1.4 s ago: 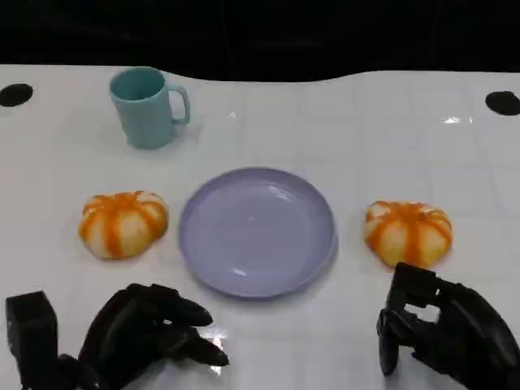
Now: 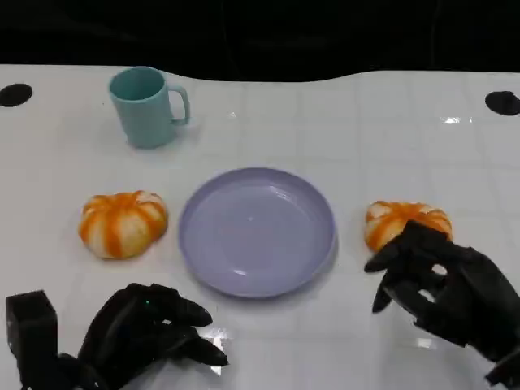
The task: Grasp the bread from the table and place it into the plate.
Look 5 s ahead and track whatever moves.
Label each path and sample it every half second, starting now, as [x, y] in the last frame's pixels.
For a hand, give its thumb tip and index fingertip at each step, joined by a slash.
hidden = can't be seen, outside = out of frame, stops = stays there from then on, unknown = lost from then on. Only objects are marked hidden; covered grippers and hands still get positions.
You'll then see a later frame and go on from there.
orange striped bread bun: [408, 235] [408, 235] [408, 235] [408, 235] [409, 236] [411, 238] [414, 240] [405, 234] [378, 215] [352, 197] [301, 209]
left robot hand: [227, 361]/[211, 320] [227, 361]/[211, 320] [227, 361]/[211, 319] [225, 360]/[209, 319] [225, 361]/[209, 320] [226, 363]/[211, 322] [227, 365]/[213, 324] [228, 367]/[214, 325] [228, 367]/[215, 325] [229, 367]/[215, 326] [228, 372]/[215, 331]
right robot hand: [386, 287]/[366, 269] [394, 289]/[375, 223] [399, 293]/[381, 189] [392, 289]/[369, 196] [398, 287]/[375, 203] [401, 282]/[379, 215] [402, 276]/[383, 229] [393, 267]/[376, 232] [369, 253]/[354, 220] [345, 238]/[333, 208] [301, 246]/[283, 216]

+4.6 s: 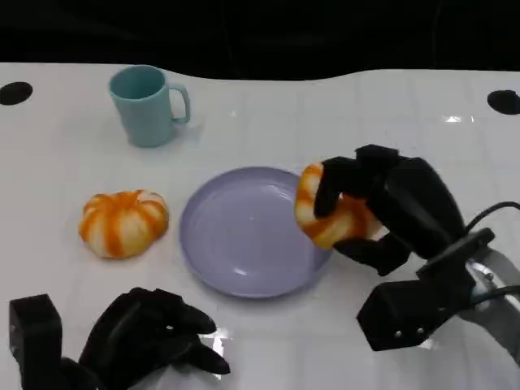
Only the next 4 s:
orange striped bread bun: [339, 206] [297, 214] [278, 238] [266, 254] stops
right robot hand: [335, 245]/[319, 215] [297, 250]/[276, 218] [278, 265]/[244, 219] [268, 260]/[230, 193] [296, 271]/[260, 192] [353, 287]/[335, 263] [388, 308]/[390, 344] [390, 317]/[392, 362] [392, 327]/[394, 379]

